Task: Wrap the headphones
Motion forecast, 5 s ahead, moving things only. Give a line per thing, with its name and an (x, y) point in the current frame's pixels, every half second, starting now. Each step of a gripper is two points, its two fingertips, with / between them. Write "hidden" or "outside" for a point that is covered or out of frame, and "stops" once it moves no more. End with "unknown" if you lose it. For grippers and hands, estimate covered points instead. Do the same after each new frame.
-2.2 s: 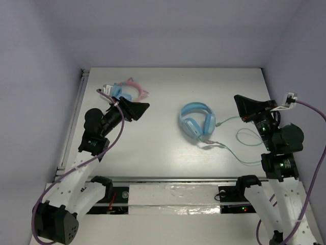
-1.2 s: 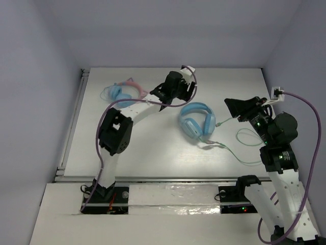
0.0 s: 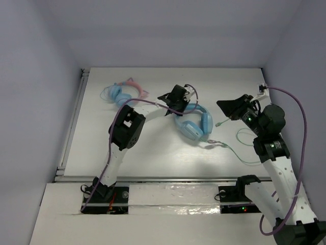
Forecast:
light blue headphones: (194, 122) (188, 117) (187, 116) (184, 112) (174, 90) (168, 77) (168, 62) (168, 56) (167, 63) (160, 81) (165, 91)
green headphone cable: (239, 141) (237, 138) (236, 138) (233, 136) (219, 133) (211, 129) (205, 124) (203, 121) (203, 124) (201, 122) (200, 119)
robot's left gripper: (180, 112)/(182, 113) (163, 109)/(175, 111) (171, 110)/(175, 111) (168, 106)/(169, 106) (155, 84)/(157, 84) (151, 72)/(153, 72) (152, 57)/(153, 57) (151, 56)/(153, 56) (151, 52)/(153, 51) (150, 100)/(150, 99) (169, 103)/(169, 101)
robot's right gripper: (217, 101)/(219, 101) (202, 108)/(206, 108) (203, 107)/(205, 107) (201, 108)/(201, 108) (197, 109)/(204, 104) (191, 120)/(196, 117) (190, 119)/(195, 118) (187, 125)/(191, 121) (186, 128)/(186, 128) (186, 108)/(186, 108) (177, 114)/(177, 114)

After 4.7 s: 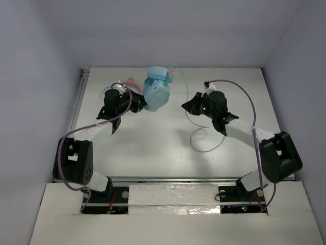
light blue headphones: (157, 88) (168, 92) (166, 85) (166, 94) (168, 108) (175, 133) (176, 139) (175, 139) (175, 137) (175, 129) (177, 117)
green headphone cable: (200, 119) (200, 119) (196, 122) (197, 137) (199, 150) (197, 147) (194, 145) (192, 144) (190, 142) (187, 136) (183, 127)
robot's left gripper: (151, 100)/(152, 99) (170, 104)/(171, 103) (158, 94)/(159, 93) (141, 98)/(143, 97) (146, 109)/(148, 108) (159, 125)/(160, 125) (159, 128)/(161, 128) (158, 130)/(160, 130) (159, 125)/(161, 126) (157, 119)/(159, 119) (158, 109)/(160, 109)
robot's right gripper: (182, 106)/(182, 106) (179, 105)/(179, 105) (176, 120)/(176, 120) (171, 137)/(171, 137) (174, 133)/(174, 133) (178, 126)/(178, 126) (184, 118)/(185, 118) (189, 112)/(193, 111) (191, 112)/(200, 112) (188, 113)/(197, 112) (181, 122)/(189, 120)

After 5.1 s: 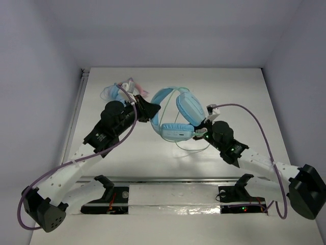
light blue headphones: (178, 114) (180, 109) (179, 106) (179, 104) (176, 98) (165, 94) (165, 108) (172, 144) (176, 153) (176, 148) (174, 148)
green headphone cable: (182, 125) (182, 120) (183, 119) (182, 120) (183, 122) (176, 127) (175, 137) (184, 154) (187, 158) (185, 152) (182, 150)
robot's left gripper: (158, 106)/(160, 106) (161, 102)/(163, 102) (160, 100)/(161, 100) (158, 98)/(160, 98) (154, 94)/(155, 94) (141, 93)/(143, 92) (140, 108)/(142, 107) (150, 140)/(152, 140) (158, 143)/(160, 144) (157, 135)/(159, 136) (157, 133)/(159, 134)
robot's right gripper: (180, 126)/(188, 125) (173, 138)/(179, 137) (177, 134)/(181, 133) (171, 143)/(177, 143) (170, 146)/(170, 146) (169, 162)/(169, 162) (165, 163)/(165, 163) (180, 152)/(180, 152) (188, 138)/(188, 138) (194, 128)/(197, 127) (191, 125)/(193, 125)

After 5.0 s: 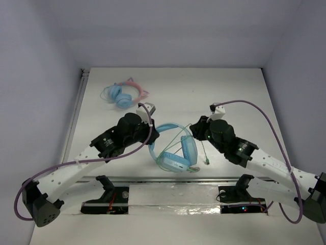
light blue headphones: (174, 148) (178, 136) (180, 131) (184, 126) (184, 114) (186, 111) (180, 118) (181, 124) (182, 130) (180, 135) (180, 138)
green headphone cable: (182, 150) (180, 136) (180, 132) (182, 127) (184, 117) (185, 117) (180, 122) (179, 128) (179, 132) (177, 137) (176, 139)
robot's left gripper: (157, 133)/(159, 134) (160, 120)/(162, 121) (160, 117)/(163, 118) (165, 113)/(167, 113) (163, 106)/(165, 106) (164, 109)/(166, 108) (156, 117)/(158, 116) (159, 126)/(161, 126) (160, 126)/(163, 126) (157, 130)/(159, 130) (159, 131)/(161, 131)
robot's right gripper: (191, 125)/(193, 125) (185, 128)/(191, 128) (188, 125)/(189, 125) (184, 130)/(184, 130) (182, 134)/(182, 134) (177, 142)/(177, 142) (173, 148)/(174, 148) (176, 135)/(177, 136) (179, 116)/(179, 116) (165, 128)/(168, 128) (160, 129)/(162, 129)

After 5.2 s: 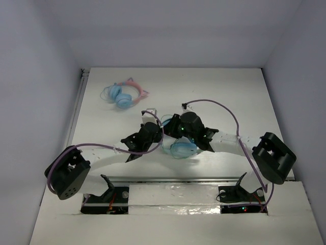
light blue headphones: (180, 139) (181, 138) (178, 133) (175, 139) (174, 139) (175, 137) (174, 133) (174, 124) (177, 120) (181, 112) (180, 118)
green headphone cable: (175, 140) (176, 138) (178, 134) (175, 140) (177, 140) (180, 138) (178, 135) (178, 128) (180, 125) stops
robot's left gripper: (159, 131)/(161, 131) (160, 131)/(162, 131) (157, 127)/(159, 127) (151, 133)/(153, 133) (151, 130)/(153, 130) (152, 127)/(154, 127) (150, 124)/(152, 124) (151, 116)/(153, 116) (155, 111)/(157, 111) (158, 109)/(160, 109) (159, 117)/(162, 116)
robot's right gripper: (161, 129)/(162, 130) (167, 123)/(167, 123) (179, 121)/(179, 121) (185, 116)/(188, 117) (194, 112)/(194, 112) (196, 120)/(204, 123) (191, 126)/(199, 129) (192, 128)/(194, 129) (187, 136)/(187, 136) (176, 145)/(176, 145) (174, 140)/(174, 140)

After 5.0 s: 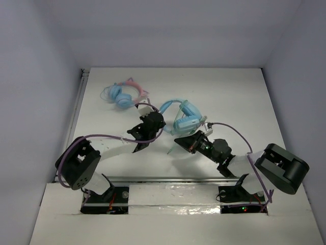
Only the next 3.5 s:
light blue headphones: (180, 118) (178, 121) (177, 129) (178, 126) (181, 137) (182, 139) (182, 132) (181, 132)
green headphone cable: (179, 123) (177, 123) (177, 129) (178, 127) (181, 141) (183, 146) (183, 138) (182, 138)
robot's left gripper: (159, 117)/(162, 116) (160, 126)/(162, 126) (157, 133)/(159, 132) (159, 132)/(161, 131) (163, 141)/(166, 140) (163, 139)/(165, 139) (153, 127)/(169, 123) (137, 111)/(155, 107)
robot's right gripper: (174, 140)/(174, 140) (172, 136)/(172, 136) (169, 142)/(169, 142) (172, 137)/(172, 137) (174, 124)/(174, 124) (178, 118)/(178, 118) (200, 108)/(210, 114) (249, 106)/(257, 112)

